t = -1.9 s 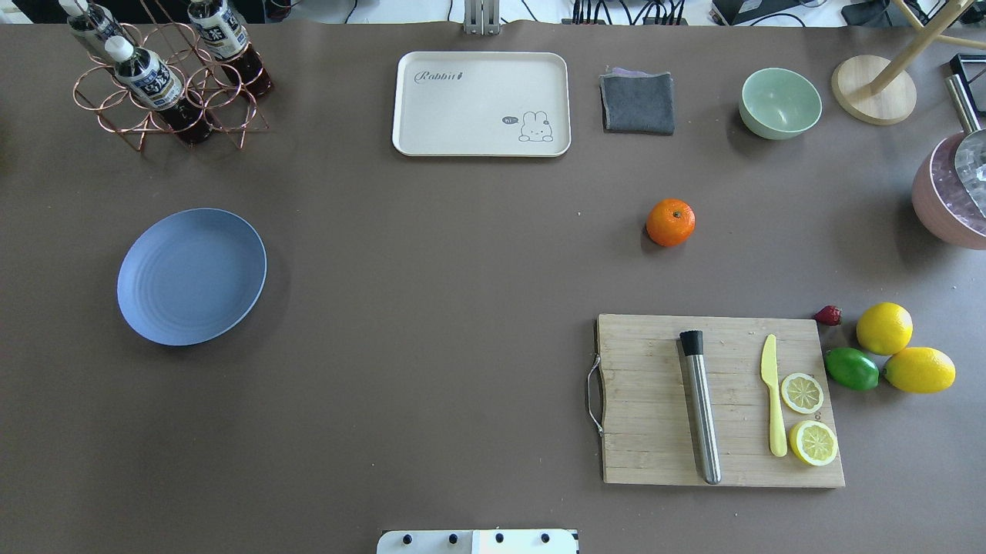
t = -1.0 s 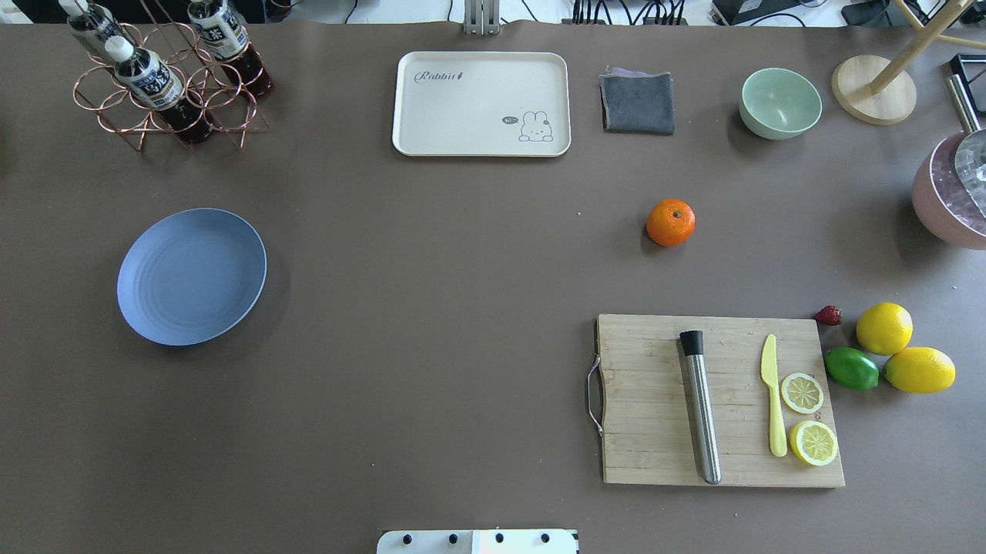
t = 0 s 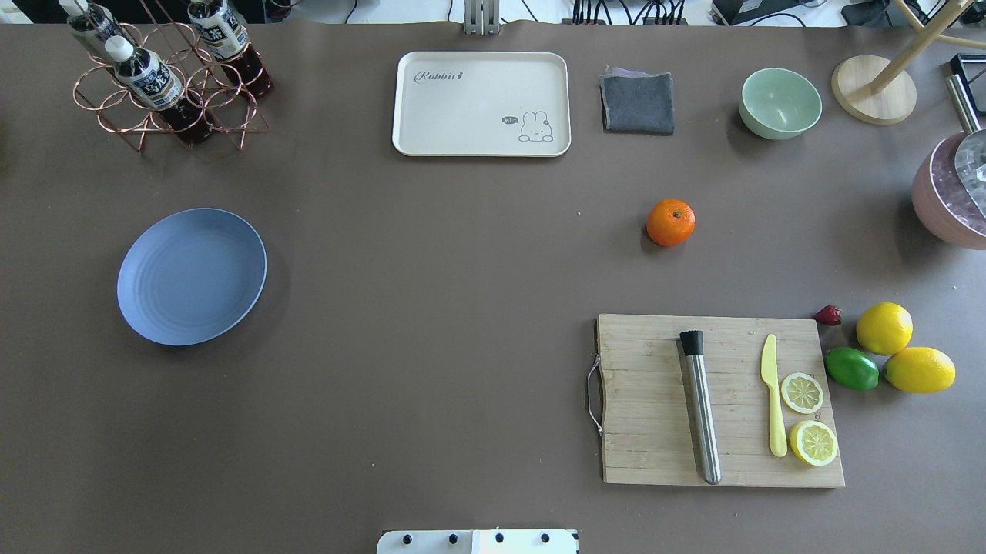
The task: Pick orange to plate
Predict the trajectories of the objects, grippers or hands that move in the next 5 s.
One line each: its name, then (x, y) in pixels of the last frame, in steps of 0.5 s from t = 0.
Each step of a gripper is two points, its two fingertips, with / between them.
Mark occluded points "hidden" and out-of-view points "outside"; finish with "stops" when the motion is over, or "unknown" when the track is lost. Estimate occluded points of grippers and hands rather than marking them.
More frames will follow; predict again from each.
robot's left gripper: outside outside outside outside outside outside outside outside outside/(34, 167) (19, 168)/(68, 176) (23, 167)/(71, 175)
robot's right gripper: outside outside outside outside outside outside outside outside (964, 153)/outside (858, 157)/(917, 163) (734, 183)/(790, 190)

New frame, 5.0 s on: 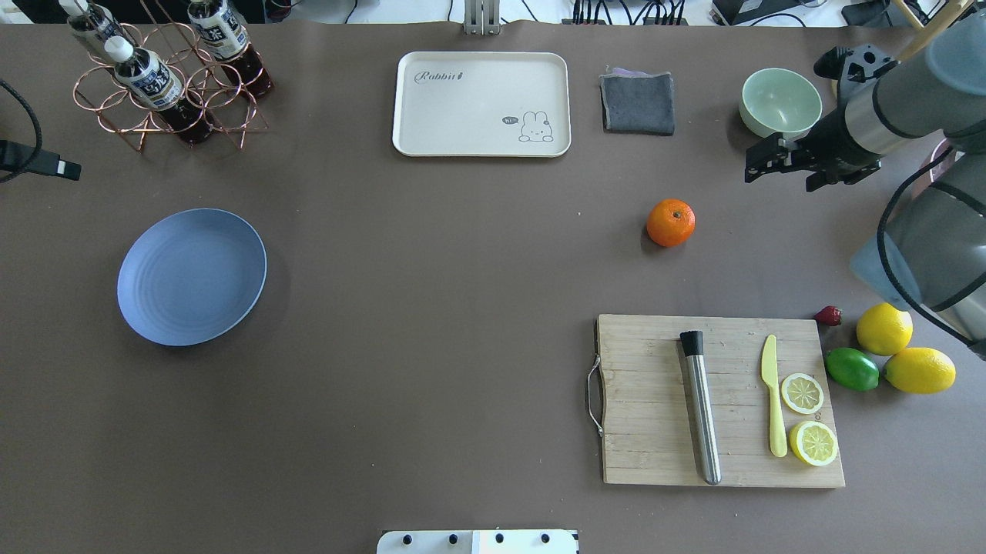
blue plate: (193, 277) (193, 277) (193, 277) (193, 277) (195, 278) (207, 285) (231, 277) (269, 247) (359, 254) (441, 268) (487, 290)
robot's left gripper: (23, 168)/(71, 175) (22, 173)/(70, 180) (42, 200)/(87, 207) (115, 262)/(156, 269) (118, 275)/(157, 282) (144, 276)/(153, 278) (168, 265)/(169, 265) (212, 234)/(214, 234) (280, 227)/(282, 227) (360, 268)/(362, 268) (415, 294)/(417, 293)
robot's right gripper: (727, 186)/(784, 192) (676, 209)/(731, 213) (661, 212)/(715, 216) (659, 212)/(714, 215) (657, 210)/(711, 214) (655, 208)/(709, 212) (659, 204)/(713, 208) (650, 204)/(704, 208) (644, 218)/(697, 221) (646, 220)/(694, 223) (644, 218)/(686, 220)

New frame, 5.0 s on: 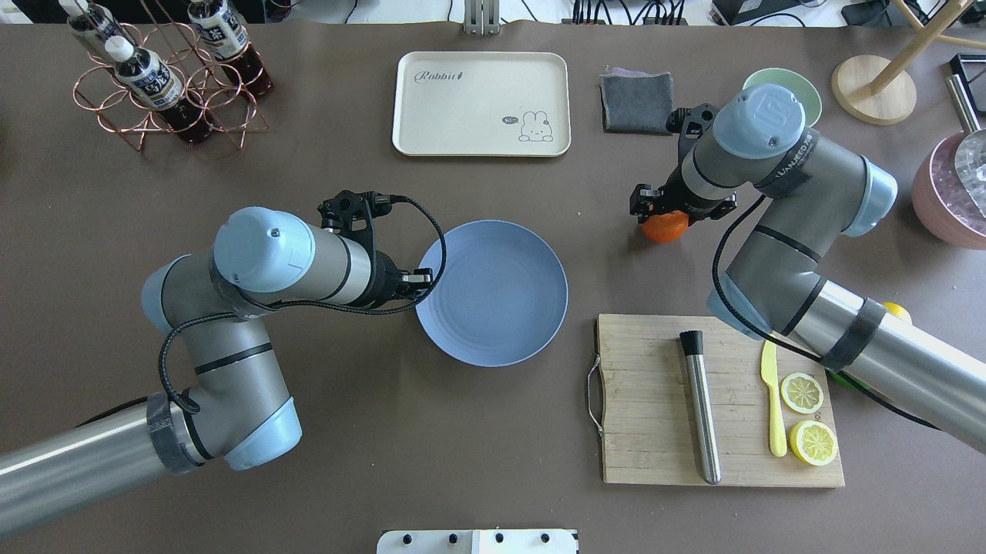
orange: (664, 218) (656, 213) (615, 229) (570, 249) (538, 262) (509, 274) (499, 271) (491, 269) stops
robot's left gripper: (417, 294)/(419, 294) (429, 283)/(432, 282) (390, 264)/(438, 259) (311, 214)/(364, 226) (198, 158)/(253, 169) (128, 139)/(184, 154) (99, 126)/(154, 139) (23, 136)/(76, 161) outside outside outside
robot's right gripper: (644, 217)/(686, 219) (636, 208)/(679, 211) (599, 216)/(645, 222) (536, 262)/(582, 268) (493, 273)/(538, 279) (488, 270)/(533, 275) (468, 265)/(522, 275) (453, 251)/(512, 264) (517, 192)/(582, 208) (753, 167)/(822, 169) outside

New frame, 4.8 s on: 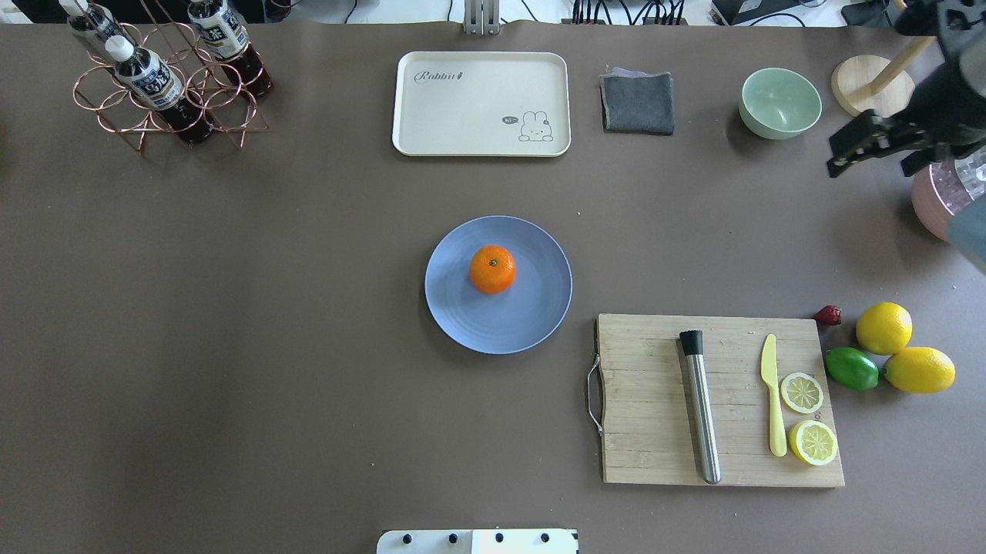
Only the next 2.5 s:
robot's right gripper: (910, 181)/(980, 177) outside outside outside outside outside

